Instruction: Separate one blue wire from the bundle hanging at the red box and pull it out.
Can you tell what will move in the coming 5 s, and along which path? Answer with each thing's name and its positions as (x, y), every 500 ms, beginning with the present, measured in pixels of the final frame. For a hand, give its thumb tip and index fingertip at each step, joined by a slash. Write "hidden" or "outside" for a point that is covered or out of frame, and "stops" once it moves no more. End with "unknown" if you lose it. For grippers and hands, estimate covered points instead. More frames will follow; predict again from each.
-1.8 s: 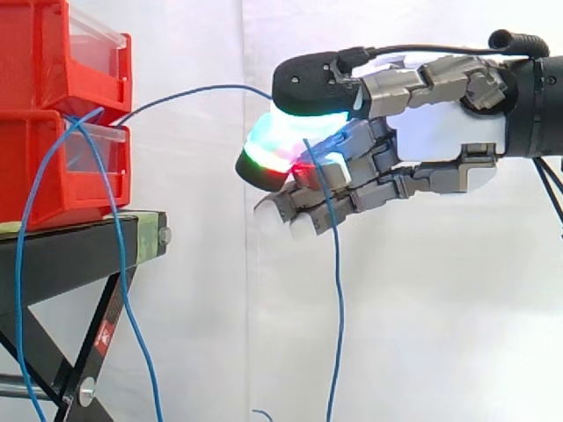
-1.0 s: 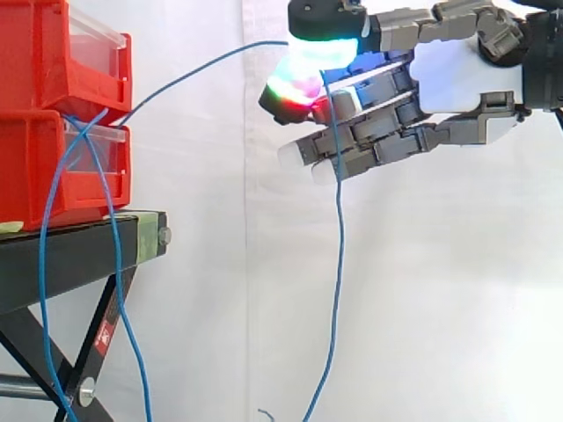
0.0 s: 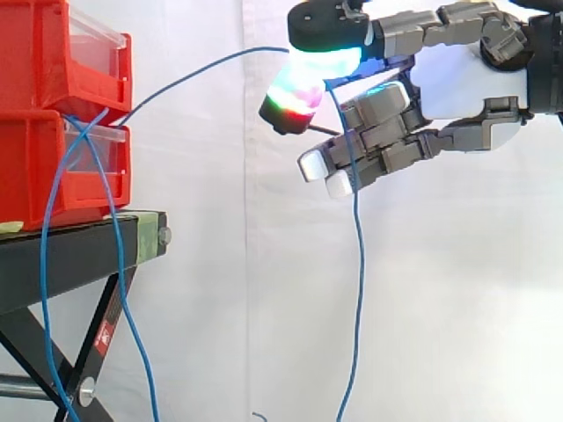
blue wire: (333, 95) (333, 95) (333, 95) (333, 95) (333, 95) (333, 95) (339, 113) (346, 136) (352, 150) (364, 140) (389, 115)
five-fingered robot hand: (310, 62)/(304, 76) (310, 62)/(304, 76) (310, 62)/(304, 76) (310, 62)/(304, 76) (310, 62)/(304, 76) (310, 62)/(304, 76) (325, 91)/(317, 104) (344, 128)/(335, 139) (357, 150)/(347, 160) (370, 140)/(362, 151) (395, 113)/(390, 128)

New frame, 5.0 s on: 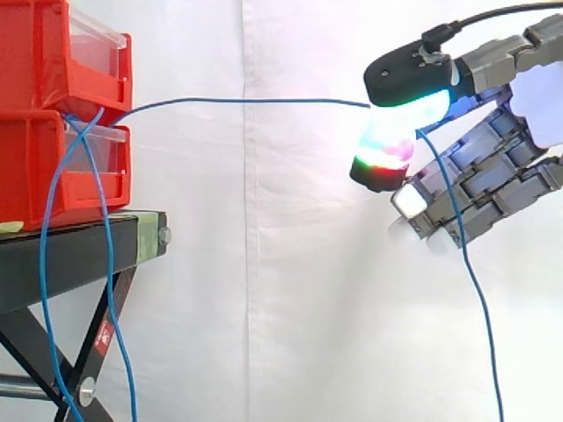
blue wire: (389, 115) (397, 122) (396, 100) (394, 91) (392, 82) stops
five-fingered robot hand: (395, 113)/(390, 128) (412, 126)/(406, 140) (406, 99)/(399, 118) (399, 86)/(394, 105) (393, 72)/(389, 91) stops

